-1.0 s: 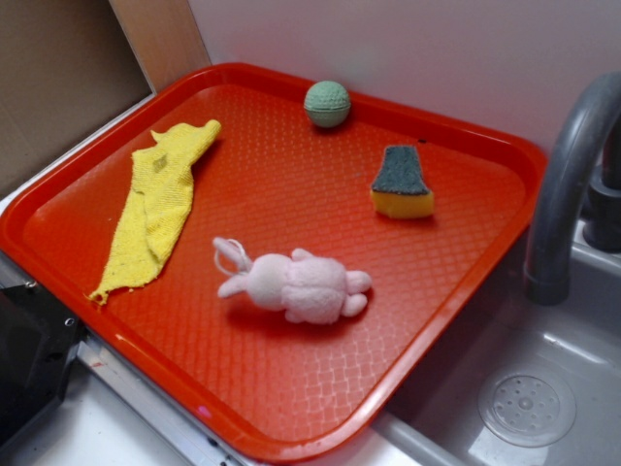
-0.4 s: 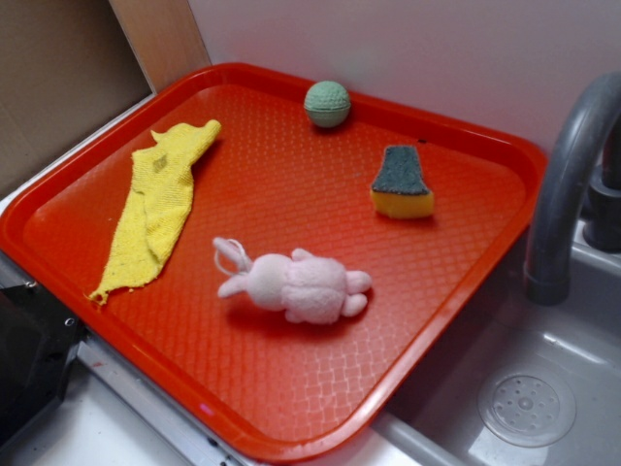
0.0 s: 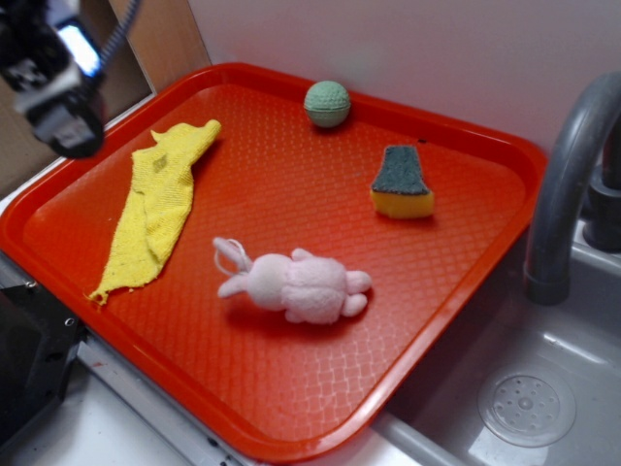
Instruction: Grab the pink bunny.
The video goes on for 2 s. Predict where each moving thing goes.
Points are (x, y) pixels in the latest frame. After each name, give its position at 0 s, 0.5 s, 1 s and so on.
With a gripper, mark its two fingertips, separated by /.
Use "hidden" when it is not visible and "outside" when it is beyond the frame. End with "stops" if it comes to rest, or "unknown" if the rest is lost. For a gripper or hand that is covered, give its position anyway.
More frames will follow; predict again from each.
pink plush bunny: (297, 285) (297, 285) (297, 285) (283, 269) (269, 253)
robot's right gripper: (116, 56)/(125, 106) (250, 131)/(257, 199) (297, 196)/(308, 270) (311, 238)/(325, 312) (306, 258)/(317, 312)

